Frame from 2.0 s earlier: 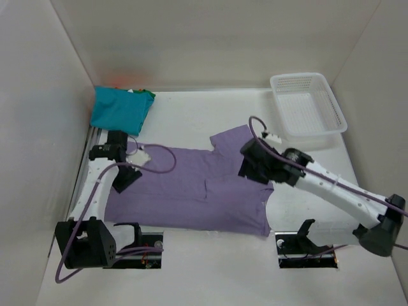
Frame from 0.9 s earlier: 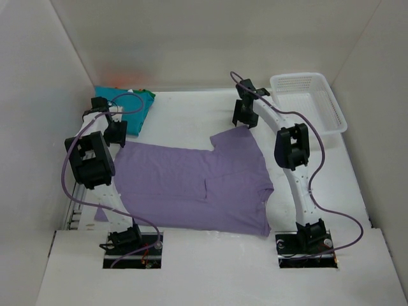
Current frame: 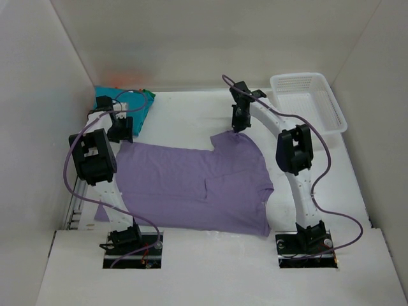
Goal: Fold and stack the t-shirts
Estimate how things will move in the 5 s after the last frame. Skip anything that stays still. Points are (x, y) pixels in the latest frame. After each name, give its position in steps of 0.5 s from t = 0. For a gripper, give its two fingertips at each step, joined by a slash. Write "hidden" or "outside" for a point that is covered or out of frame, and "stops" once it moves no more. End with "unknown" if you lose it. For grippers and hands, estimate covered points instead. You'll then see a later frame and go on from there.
purple t-shirt: (191, 185) (191, 184) (190, 186) (188, 191) (186, 195) (184, 199) stops
robot's left gripper: (121, 142)/(133, 141) (126, 140)/(129, 139) (127, 147)/(128, 147) (115, 156)/(116, 157) (106, 165)/(108, 166) (101, 172)/(103, 174) (118, 143)/(129, 154) (218, 198)/(214, 211) (215, 201)/(213, 212) (216, 201)/(216, 204) (213, 201)/(213, 203)
robot's right gripper: (238, 132)/(238, 132) (238, 128)/(238, 128) (237, 141)/(237, 141) (245, 175)/(245, 175) (246, 187)/(246, 187) (246, 204)/(246, 204) (242, 206)/(242, 206) (246, 200)/(246, 200) (245, 199)/(245, 199) (245, 199)/(245, 199) (242, 215)/(242, 215)

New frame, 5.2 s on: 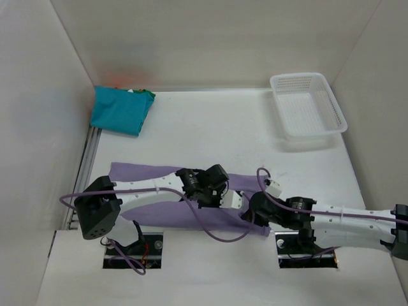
robot's left gripper: (213, 202)/(213, 204) (216, 183)/(216, 184) (215, 181)/(215, 183) (213, 177)/(214, 183) (213, 177)/(214, 184) (211, 174)/(212, 185) (210, 175)/(211, 186) (210, 176)/(211, 186) (210, 180)/(211, 186) (205, 162)/(207, 176) (124, 152)/(135, 160)
robot's right gripper: (242, 217)/(242, 217) (249, 192)/(249, 192) (256, 187)/(260, 190) (253, 199)/(258, 202) (251, 212)/(253, 213) (259, 192)/(262, 194) (254, 183)/(258, 185) (251, 187)/(251, 187) (255, 180)/(255, 180) (264, 176)/(275, 182) (263, 182)/(268, 184)

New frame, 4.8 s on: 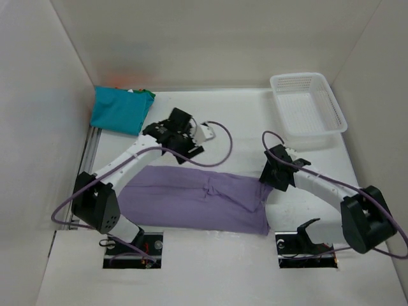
purple t-shirt: (184, 200) (183, 197) (178, 177) (173, 163) (173, 163) (182, 157) (189, 152) (189, 152) (191, 152) (197, 153) (202, 156)
robot's left gripper: (181, 145)/(187, 158) (112, 154)/(124, 161) (91, 161)/(104, 167) (95, 168)/(108, 174) (93, 169)/(106, 175) (99, 169)/(112, 175) (118, 168)/(130, 173) (119, 172)/(133, 176) (116, 175)/(132, 179) (138, 164)/(150, 176) (165, 198)/(157, 212)
robot's right gripper: (263, 181)/(275, 186) (262, 181)/(262, 181) (232, 118)/(240, 119) (246, 123)/(259, 125) (240, 134)/(250, 138) (236, 103)/(239, 105) (238, 121)/(251, 127) (203, 190)/(216, 194) (181, 206)/(189, 210) (201, 212)/(201, 212) (218, 219)/(218, 219)

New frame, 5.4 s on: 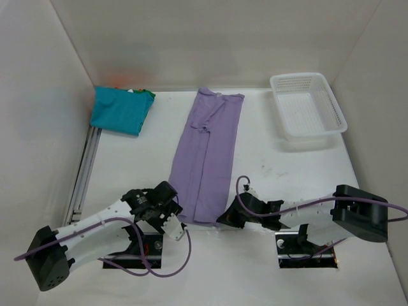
purple t-shirt: (207, 158) (207, 158) (208, 146) (209, 138) (209, 135) (209, 134) (209, 134) (209, 136) (209, 140) (208, 145) (207, 174)
robot's left gripper: (167, 202)/(157, 214) (169, 205)/(167, 207) (171, 185)/(171, 187) (181, 138)/(181, 140) (182, 131)/(183, 134) (172, 107)/(177, 117) (174, 157)/(173, 171) (175, 159)/(175, 166) (175, 161)/(175, 163) (175, 175)/(175, 177) (167, 209)/(166, 212)
robot's right gripper: (218, 220)/(218, 220) (211, 221)/(215, 224) (216, 213)/(216, 213) (226, 155)/(226, 155) (226, 144)/(227, 145) (236, 125)/(241, 129) (233, 161)/(241, 166) (226, 173)/(235, 178) (227, 174)/(227, 174) (229, 185)/(229, 185) (228, 227)/(228, 227)

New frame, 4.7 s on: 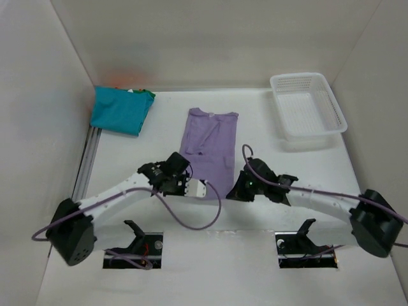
purple t-shirt: (207, 156) (208, 184) (208, 178) (208, 172) (207, 167) (207, 166) (207, 166) (207, 166) (207, 167) (210, 168) (198, 155)
robot's left gripper: (176, 186)/(176, 189) (166, 200)/(166, 202) (179, 152)/(180, 154) (183, 145)/(183, 146) (166, 131)/(173, 138) (184, 133)/(190, 139) (167, 124)/(180, 130) (172, 163)/(184, 166) (174, 165)/(185, 166) (195, 170)/(197, 169) (173, 143)/(176, 143)
robot's right gripper: (227, 197)/(227, 197) (229, 219)/(229, 219) (242, 171)/(242, 171) (242, 157)/(242, 157) (236, 136)/(241, 139) (226, 148)/(226, 148) (226, 140)/(236, 144) (229, 161)/(240, 166) (226, 166)/(237, 171) (223, 166)/(235, 172) (235, 157)/(246, 164)

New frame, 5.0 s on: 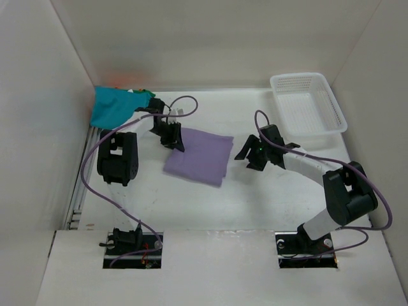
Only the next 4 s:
purple t-shirt: (199, 156) (171, 124) (145, 105) (131, 104) (126, 105) (124, 105) (121, 104) stops
robot's left gripper: (182, 151)/(184, 151) (150, 107)/(153, 109) (133, 91)/(135, 92) (108, 102)/(111, 103) (103, 101)/(106, 101) (89, 96)/(104, 101) (125, 108)/(141, 115) (147, 149)/(160, 153) (146, 148)/(159, 151)
robot's right gripper: (235, 158)/(246, 166) (235, 156)/(246, 163) (242, 163)/(254, 170) (243, 163)/(254, 170) (240, 161)/(252, 167) (238, 159)/(251, 165) (242, 157)/(260, 163) (253, 156)/(272, 161) (253, 157)/(273, 161)

